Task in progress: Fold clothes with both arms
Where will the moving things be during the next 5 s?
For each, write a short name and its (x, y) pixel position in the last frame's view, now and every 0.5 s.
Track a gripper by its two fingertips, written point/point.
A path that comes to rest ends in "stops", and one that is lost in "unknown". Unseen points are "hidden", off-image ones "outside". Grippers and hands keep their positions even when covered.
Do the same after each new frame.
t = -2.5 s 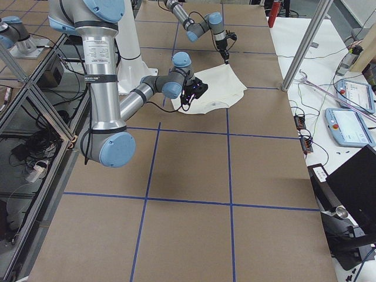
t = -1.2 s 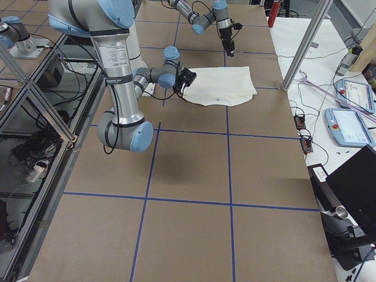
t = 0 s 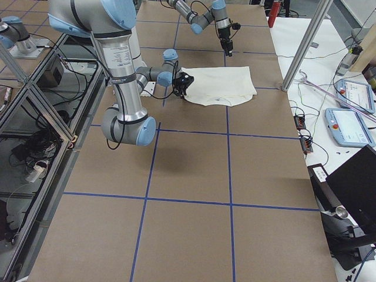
cream garment: (217, 86) (218, 86) (217, 86) (213, 87) (211, 88) (211, 88) (211, 87) (209, 86) (206, 85) (209, 85) (214, 86)
robot's left gripper: (228, 55)/(231, 56) (227, 55)/(230, 56) (223, 55)/(226, 56) (201, 63)/(205, 64) (180, 67)/(184, 70) (175, 68)/(180, 71) (173, 69)/(176, 72) (174, 71)/(174, 71) (172, 64)/(172, 64) (177, 54)/(177, 54) (206, 52)/(206, 52)
robot's right gripper: (186, 95)/(183, 98) (186, 93)/(185, 93) (184, 92)/(184, 92) (176, 92)/(176, 92) (175, 92)/(175, 92) (175, 92)/(175, 92) (175, 92)/(175, 92) (175, 92)/(175, 92) (175, 90)/(175, 90) (181, 80)/(181, 80) (211, 78)/(211, 78)

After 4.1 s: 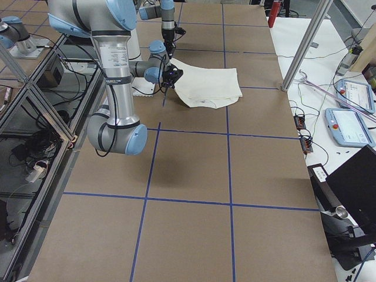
cream garment: (206, 85) (211, 85) (215, 86) (217, 87) (218, 87) stops
robot's left gripper: (170, 60)/(170, 60) (184, 54)/(185, 54) (211, 52)/(211, 52) (224, 59)/(224, 59) (229, 62)/(229, 62) (232, 60)/(234, 61) (223, 64)/(223, 64) (216, 70)/(216, 70) (207, 71)/(207, 71) (198, 70)/(198, 70) (197, 66)/(197, 66)
robot's right gripper: (174, 88)/(174, 89) (188, 78)/(188, 78) (217, 79)/(217, 79) (231, 85)/(231, 85) (234, 92)/(234, 92) (236, 94)/(235, 94) stops

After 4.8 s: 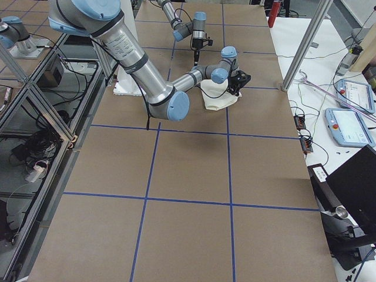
robot's left gripper: (196, 68)/(196, 68) (204, 64)/(204, 64) (214, 65)/(215, 65) (217, 67)/(218, 68) (219, 68)/(220, 68) (220, 69)/(221, 69) (223, 68)/(223, 68) (224, 68)/(224, 68) (224, 59)/(226, 59) (222, 51)/(226, 51) (225, 44)/(228, 44)
robot's right gripper: (238, 96)/(238, 96) (238, 96)/(238, 96) (238, 96)/(238, 96) (238, 95)/(238, 95) (238, 95)/(238, 95) (239, 95)/(239, 95) (240, 95)/(240, 95) (240, 96)/(240, 96) (243, 89)/(236, 96) (229, 88)/(221, 98) (222, 96)/(215, 107)

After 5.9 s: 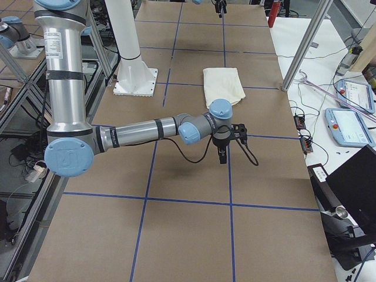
robot's left gripper: (225, 15)/(221, 19) outside/(219, 3) outside outside stops
robot's right gripper: (221, 145)/(223, 161) (214, 163)/(218, 181) (209, 171)/(211, 189) (209, 171)/(212, 190) (209, 162)/(211, 181) (207, 163)/(209, 182) (207, 164)/(209, 183) (207, 164)/(208, 184) (206, 165)/(207, 184) stops

